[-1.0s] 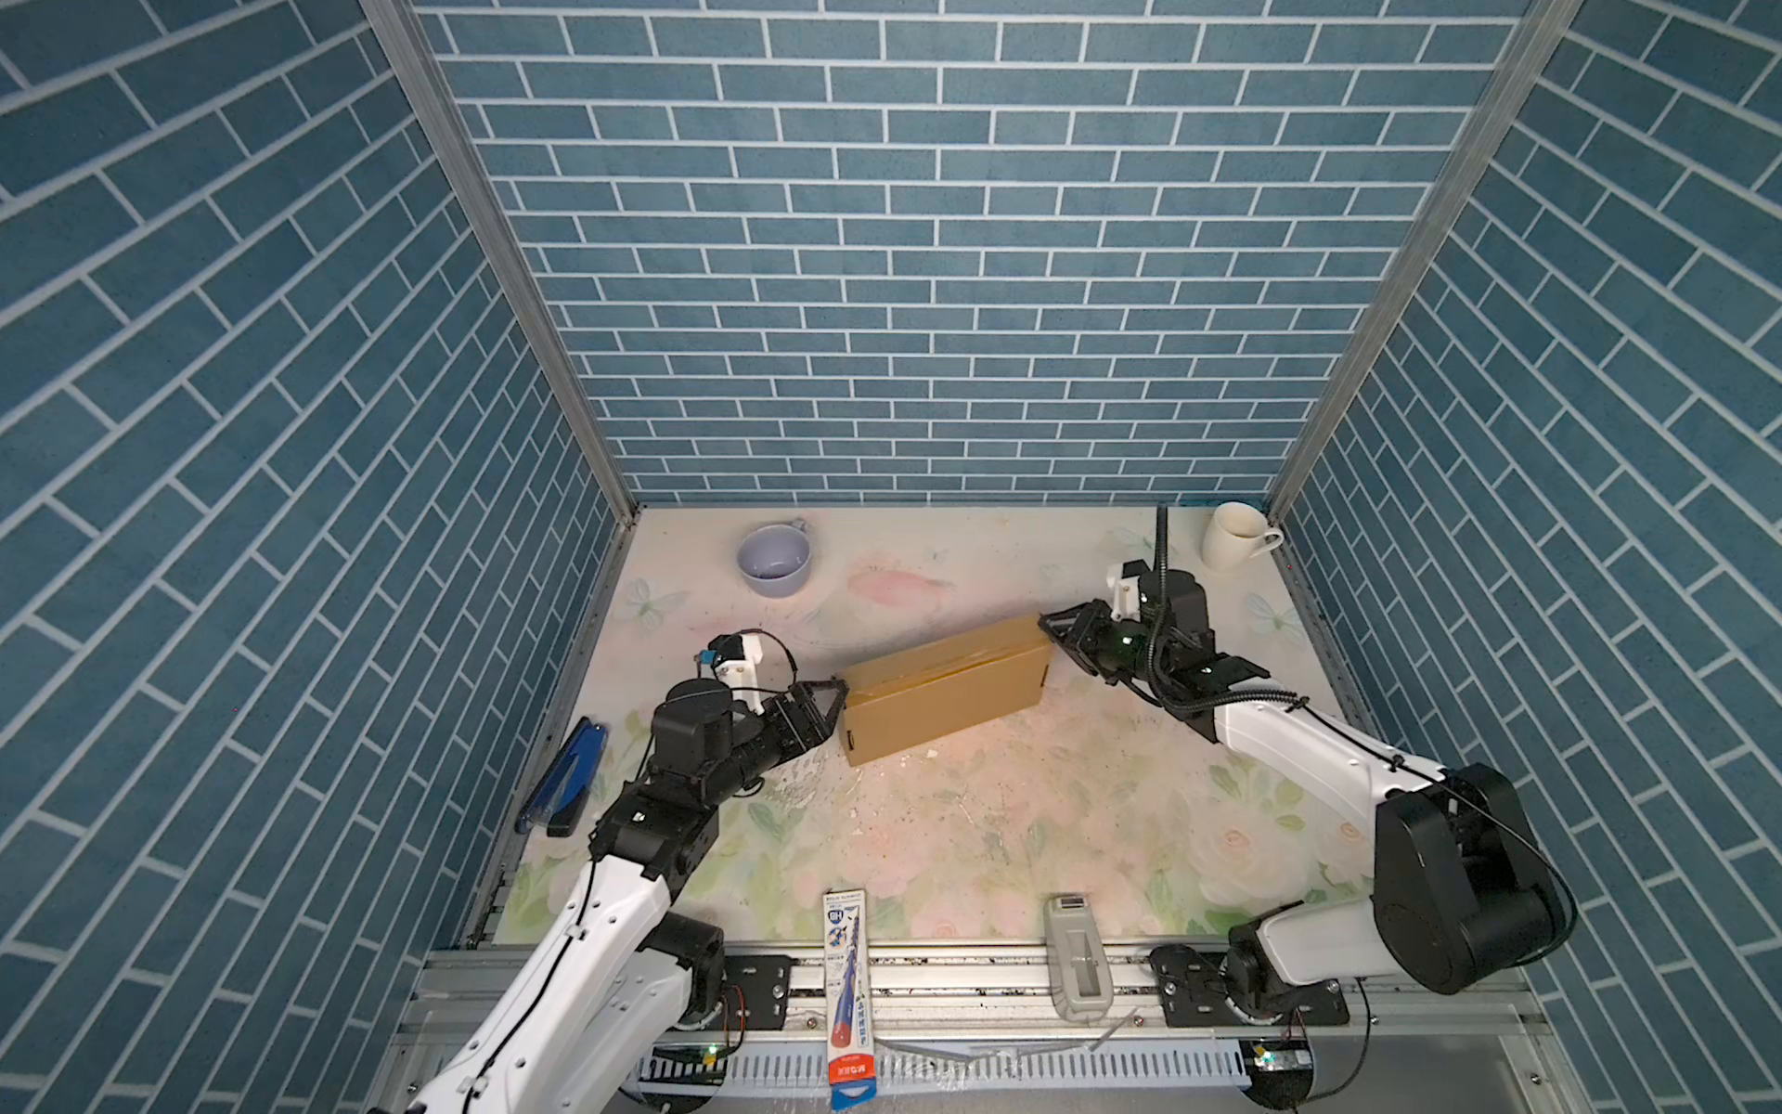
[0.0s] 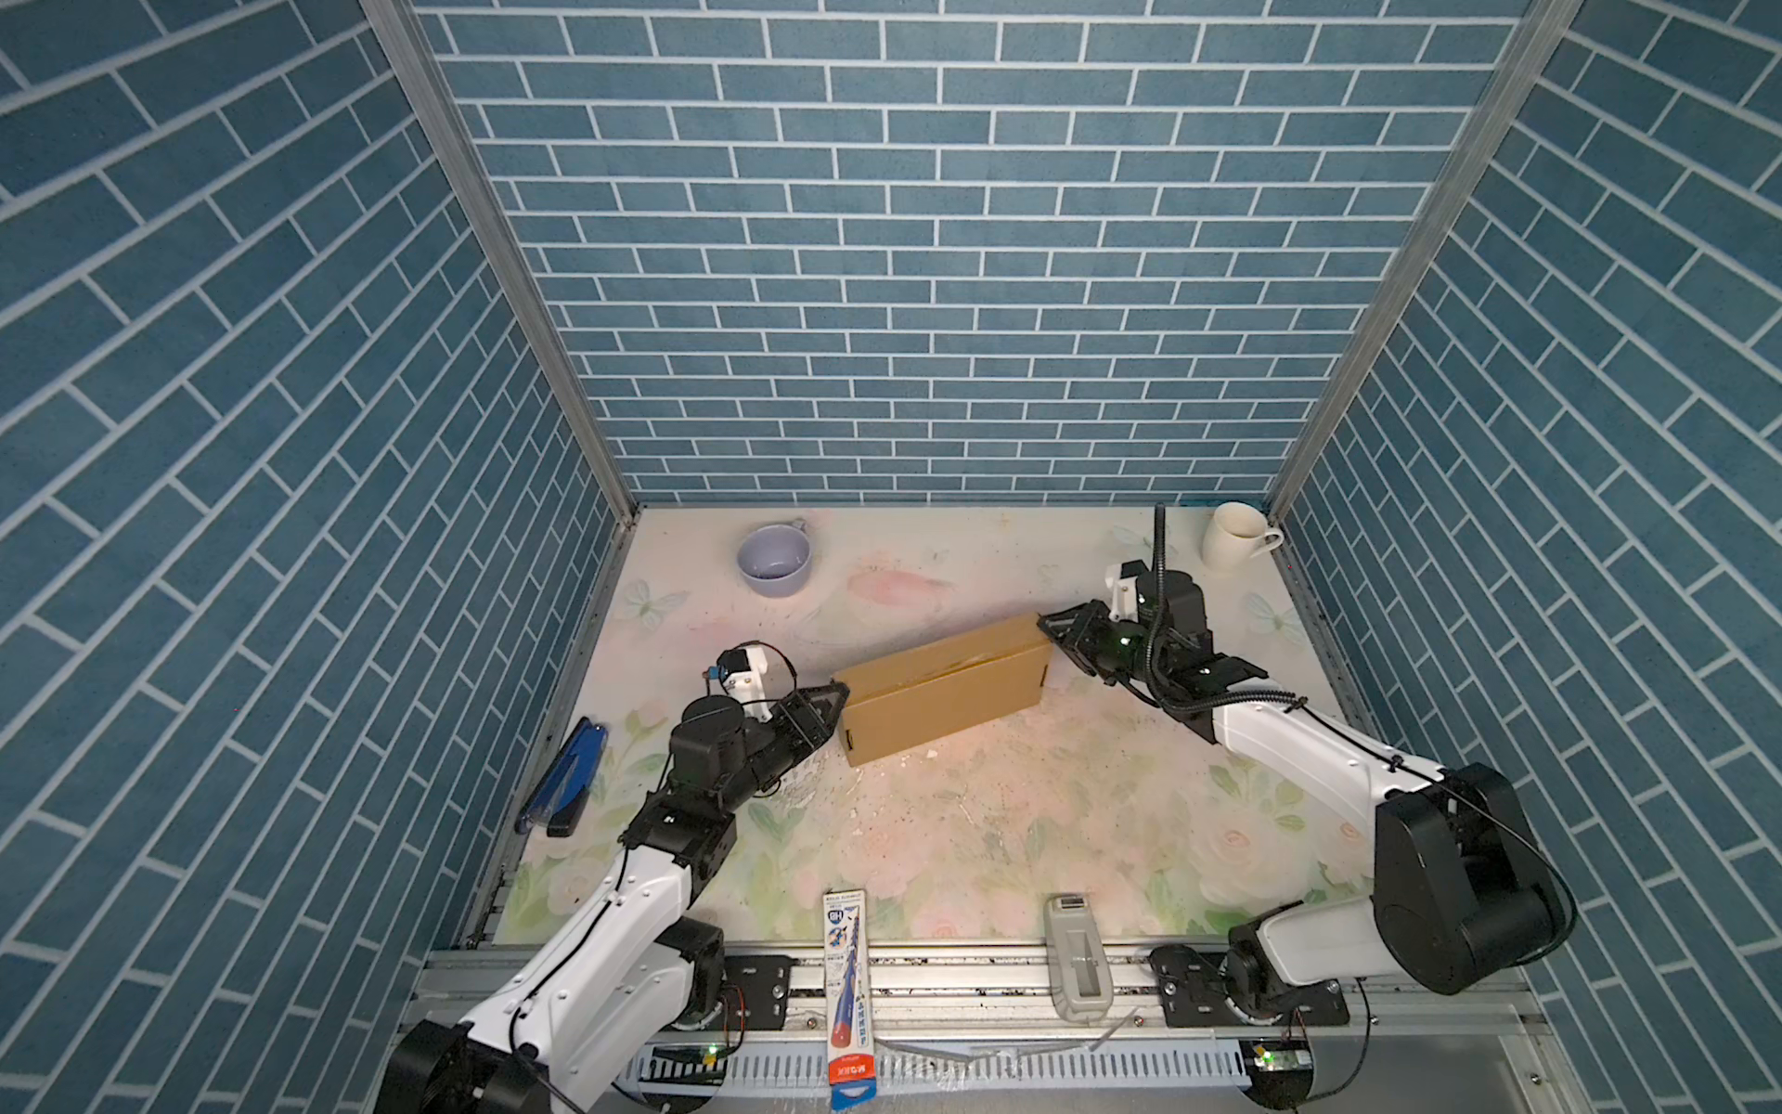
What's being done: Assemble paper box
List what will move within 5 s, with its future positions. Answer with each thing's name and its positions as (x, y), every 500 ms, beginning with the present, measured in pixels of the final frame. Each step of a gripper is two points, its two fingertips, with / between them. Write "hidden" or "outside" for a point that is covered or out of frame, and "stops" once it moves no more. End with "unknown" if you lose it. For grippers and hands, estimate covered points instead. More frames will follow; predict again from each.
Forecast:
left gripper: (846, 691)/(841, 682) (841, 685)/(835, 677) (835, 682)/(828, 674) (833, 684)/(824, 676) (838, 691)/(830, 682) (847, 701)/(839, 691) (856, 711)/(848, 700) (858, 695)/(851, 684) (859, 683)/(853, 672) (860, 697)/(854, 685) (860, 727)/(852, 713)
right gripper: (1039, 624)/(1044, 615) (1033, 624)/(1039, 615) (1031, 628)/(1035, 620) (1027, 638)/(1033, 628) (1021, 645)/(1030, 633) (1015, 648)/(1025, 635) (1009, 651)/(1020, 637) (1011, 647)/(1021, 633) (1011, 644)/(1020, 631) (1010, 653)/(1018, 639) (1017, 676)/(1025, 663)

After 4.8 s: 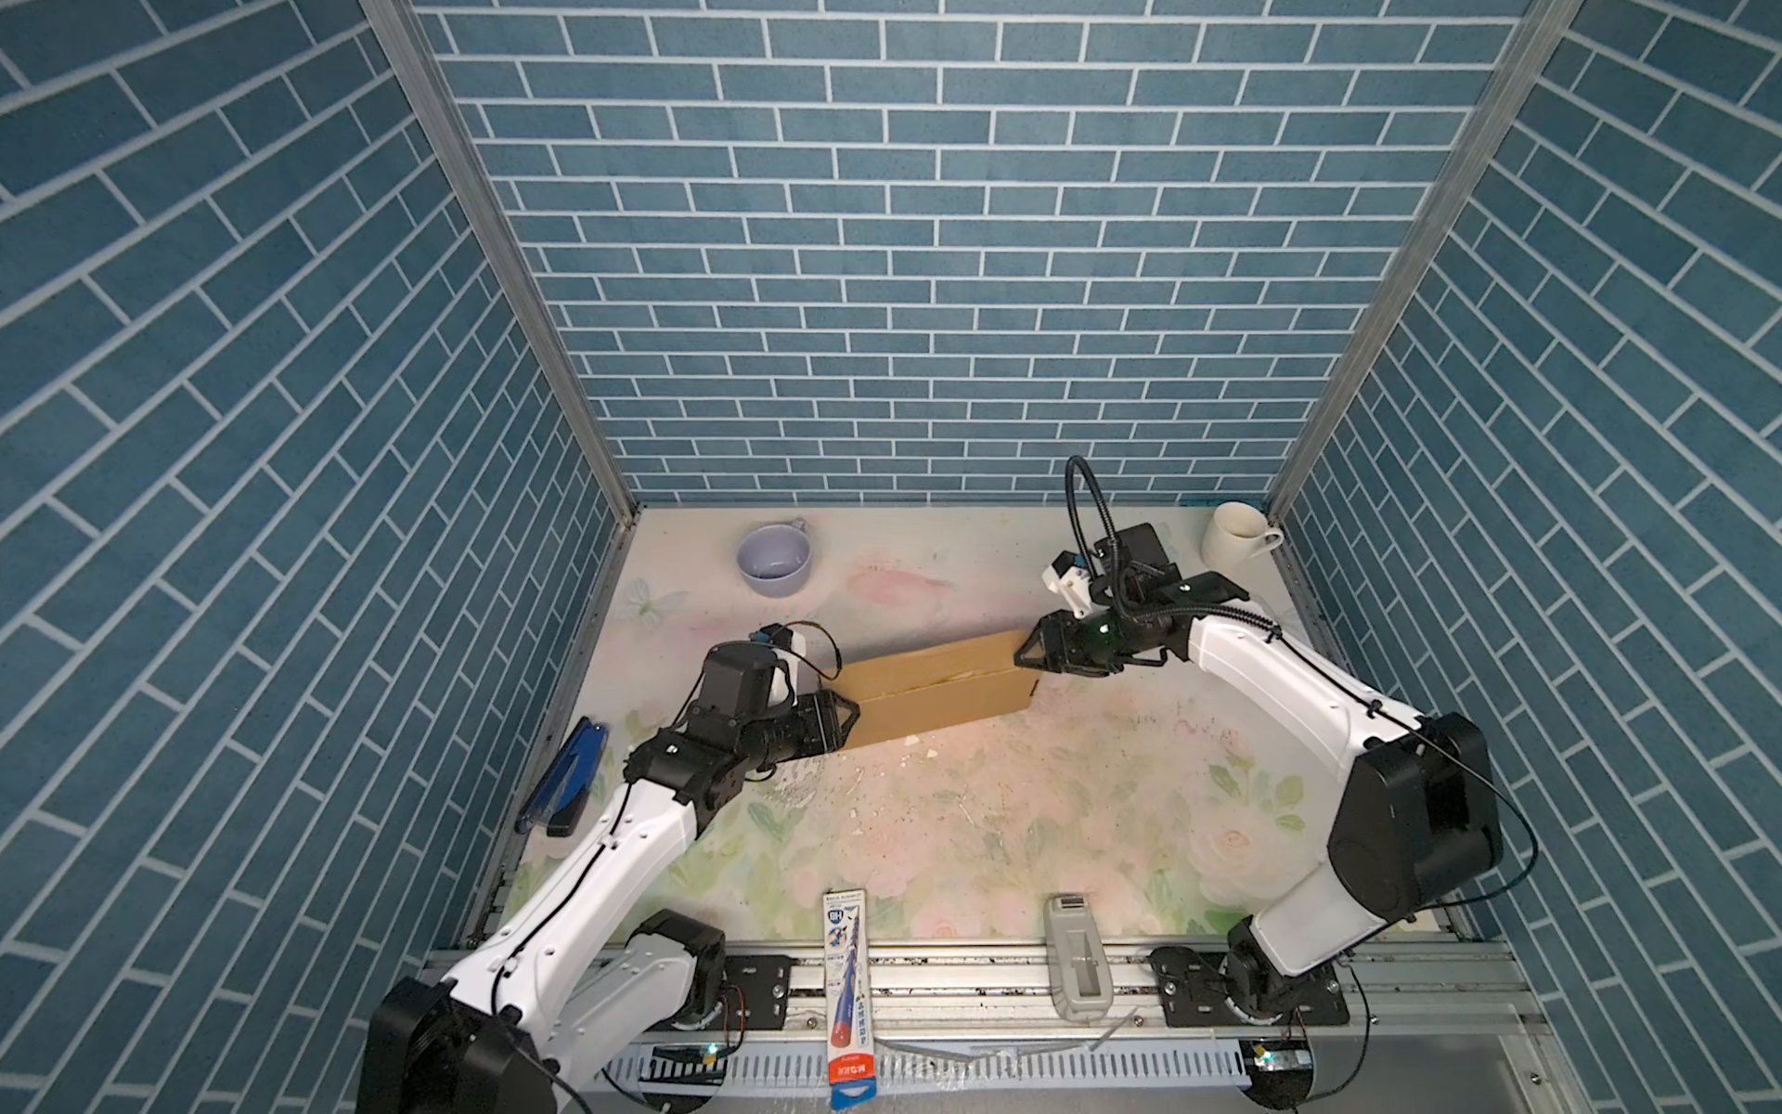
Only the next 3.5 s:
brown cardboard box: (933, 688) (936, 710) (938, 727) stops
left gripper: (860, 716)/(852, 702) (860, 744)/(852, 730) (845, 759)/(835, 739) (776, 730)/(741, 694) (750, 710)/(647, 720) (754, 668)/(667, 674) (754, 655)/(670, 661) (754, 649)/(671, 654)
right gripper: (1013, 663)/(1022, 649) (1021, 695)/(1030, 683) (1051, 720)/(1059, 702) (1159, 711)/(1181, 678) (1205, 692)/(1294, 705) (1200, 696)/(1289, 710) (1193, 671)/(1284, 685) (1189, 654)/(1281, 668)

